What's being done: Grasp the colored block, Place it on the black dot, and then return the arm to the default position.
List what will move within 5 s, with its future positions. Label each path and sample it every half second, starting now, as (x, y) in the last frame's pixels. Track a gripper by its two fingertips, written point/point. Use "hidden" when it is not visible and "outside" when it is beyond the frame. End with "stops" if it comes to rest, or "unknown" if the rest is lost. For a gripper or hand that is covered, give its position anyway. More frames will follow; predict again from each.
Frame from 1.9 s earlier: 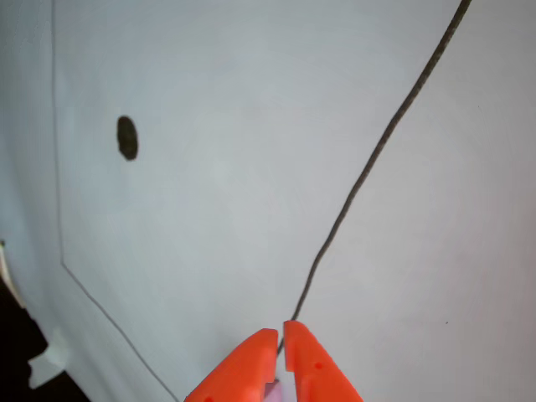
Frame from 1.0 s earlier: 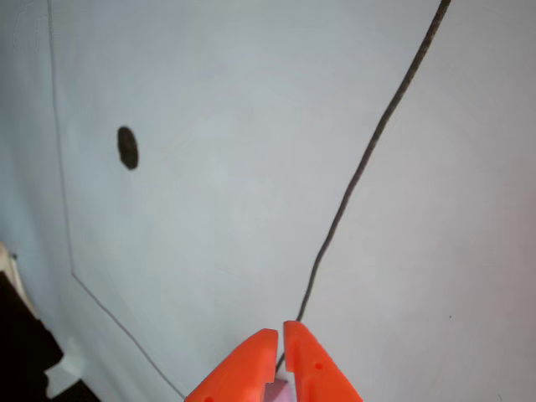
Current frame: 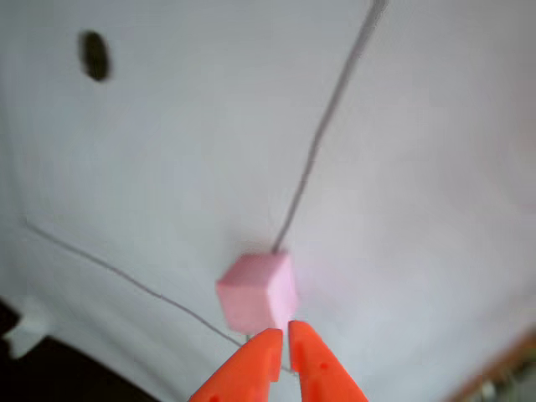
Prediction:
pink foam block: (257, 293) (250, 229) (257, 231) (264, 234) (266, 245) (229, 252) (179, 307) (157, 337) (162, 349) (193, 349) (236, 347)
orange gripper: (276, 330)/(295, 322) (277, 329)/(296, 321) (277, 329)/(296, 322) (276, 330)/(296, 322) (228, 321)/(296, 320) (60, 379)/(296, 320) (8, 400)/(296, 321) (4, 400)/(296, 321) (32, 384)/(296, 321) (100, 340)/(296, 321) (170, 321)/(298, 320)

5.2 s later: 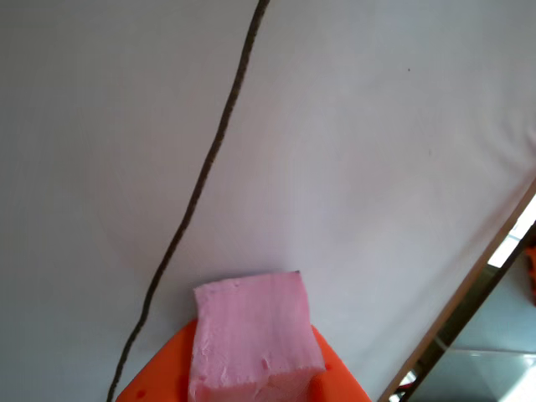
pink foam block: (255, 345) (256, 344) (256, 344) (255, 345) (255, 345) (255, 346) (255, 346) (255, 346) (252, 346) (230, 348) (197, 336)
orange gripper: (198, 320)/(299, 319) (199, 318)/(300, 318) (199, 317)/(300, 318) (198, 319)/(299, 319) (198, 319)/(299, 319) (198, 321)/(298, 321) (198, 321)/(298, 321) (198, 321)/(298, 321) (194, 321)/(298, 321) (158, 323)/(297, 321) (88, 333)/(295, 321)

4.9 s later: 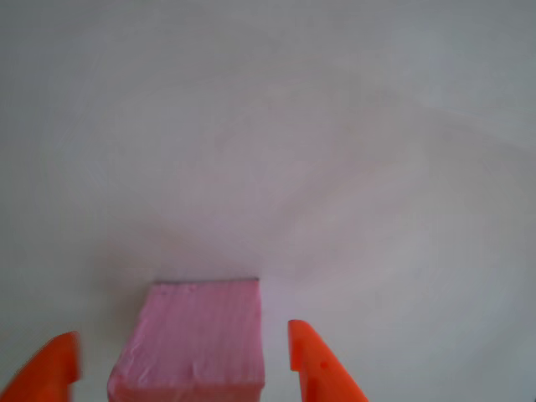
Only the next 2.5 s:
pink foam block: (193, 351) (212, 274) (232, 197) (217, 151) (150, 153) (83, 155)
orange gripper: (72, 333)/(295, 321) (151, 332)/(295, 321) (229, 331)/(295, 322) (276, 330)/(295, 322) stops

